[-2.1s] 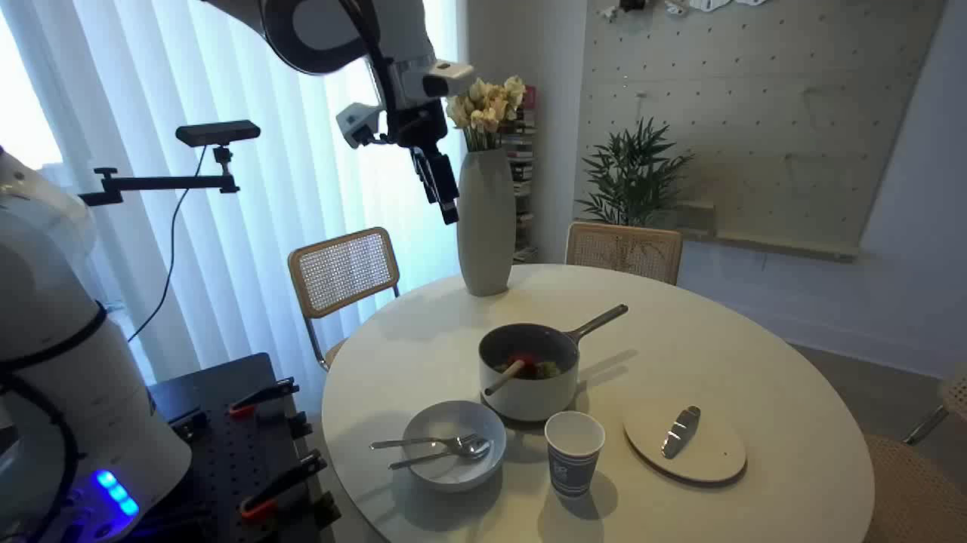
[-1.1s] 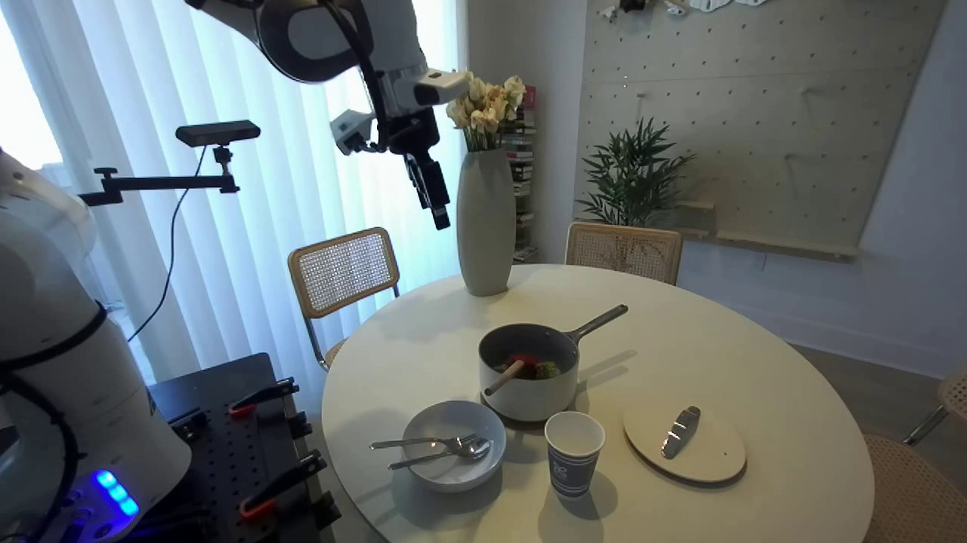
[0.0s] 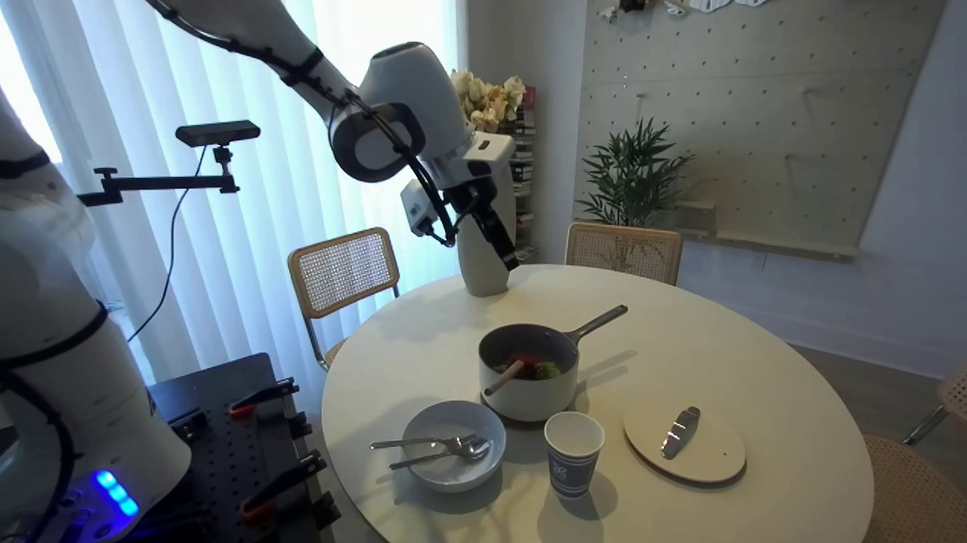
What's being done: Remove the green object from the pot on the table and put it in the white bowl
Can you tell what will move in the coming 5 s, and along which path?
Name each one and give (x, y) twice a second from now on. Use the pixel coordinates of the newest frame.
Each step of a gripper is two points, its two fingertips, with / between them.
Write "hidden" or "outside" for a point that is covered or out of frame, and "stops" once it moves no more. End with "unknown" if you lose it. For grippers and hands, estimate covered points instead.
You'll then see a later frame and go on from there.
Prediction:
gripper: (514, 266)/(497, 242) (545, 279)/(527, 255) (561, 309)/(542, 283) (556, 323)/(539, 298) (557, 347)/(538, 320) (549, 348)/(527, 323) (538, 354)/(512, 329) (523, 372)/(493, 345) (505, 385)/(473, 356) (497, 386)/(465, 357) (486, 383)/(455, 355)

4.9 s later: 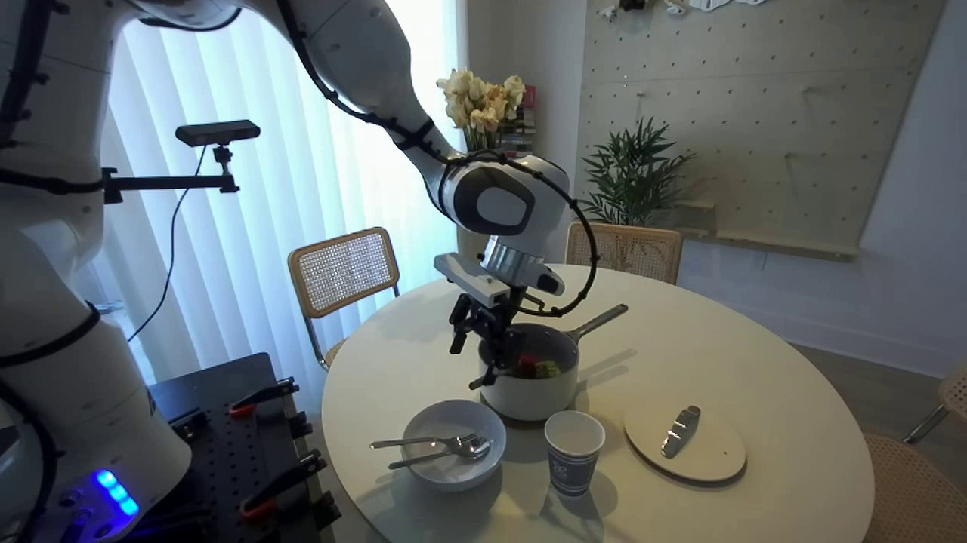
red spatula with wooden handle: (505, 371) (494, 364) stops
gripper: (488, 384)/(457, 356) (473, 374)/(444, 346) (458, 359)/(432, 331) (461, 353)/(435, 326) (488, 337)/(459, 313) (523, 325)/(497, 304) (533, 341)/(510, 318) (548, 351)/(525, 327) (559, 362)/(537, 337) (563, 372)/(542, 347) (565, 376)/(546, 350)

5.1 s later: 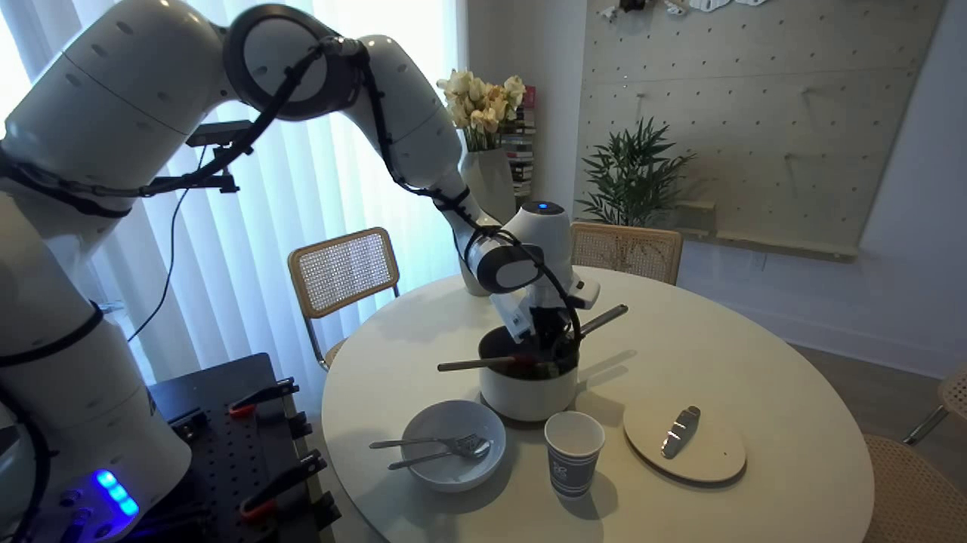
green toy broccoli: (545, 370) (545, 370) (545, 370) (544, 371) (544, 371) (544, 372) (544, 372) (547, 366) (549, 355) (546, 342) (539, 328)
red spatula with wooden handle: (491, 362) (491, 362) (492, 362) (493, 363) (495, 363) (498, 363) (501, 363) (502, 363) (504, 365) (511, 370) (516, 371)
gripper: (565, 376)/(546, 350) (561, 376)/(542, 350) (551, 381)/(532, 355) (554, 382)/(533, 357) (556, 382)/(535, 358) (556, 380)/(543, 365) (553, 374)/(549, 370) (552, 366)/(550, 365) (550, 344)/(549, 342) (549, 328)/(547, 327) (542, 315)/(540, 314)

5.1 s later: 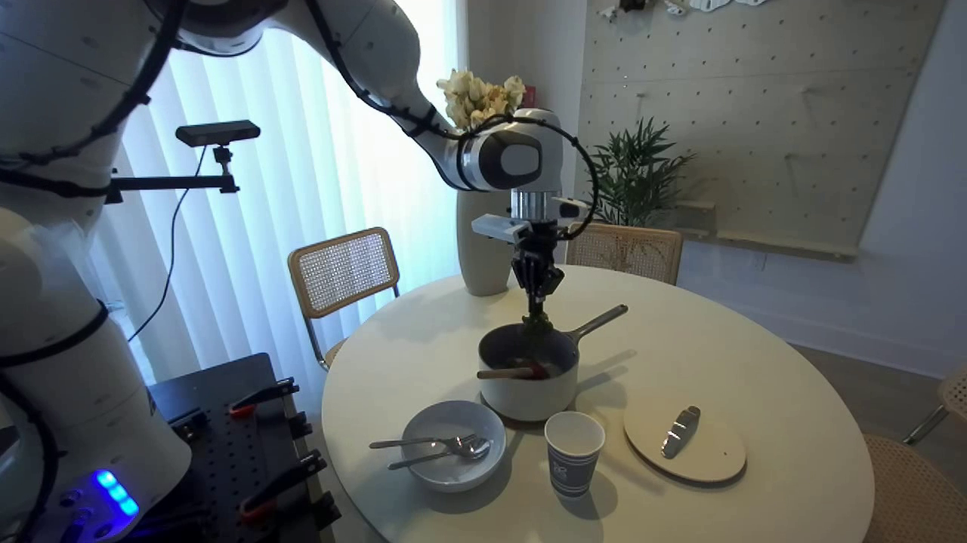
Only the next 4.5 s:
green toy broccoli: (536, 324) (505, 326) (466, 335) (450, 350) (452, 369) (454, 389) (461, 420) (472, 449) stops
gripper: (537, 313)/(535, 312) (511, 312)/(509, 311) (470, 318)/(468, 317) (443, 344)/(442, 343) (444, 363)/(444, 362) (456, 376)/(455, 374) (460, 405)/(459, 403) (459, 409)/(453, 392) (457, 383)/(446, 357) (434, 357)/(420, 334)

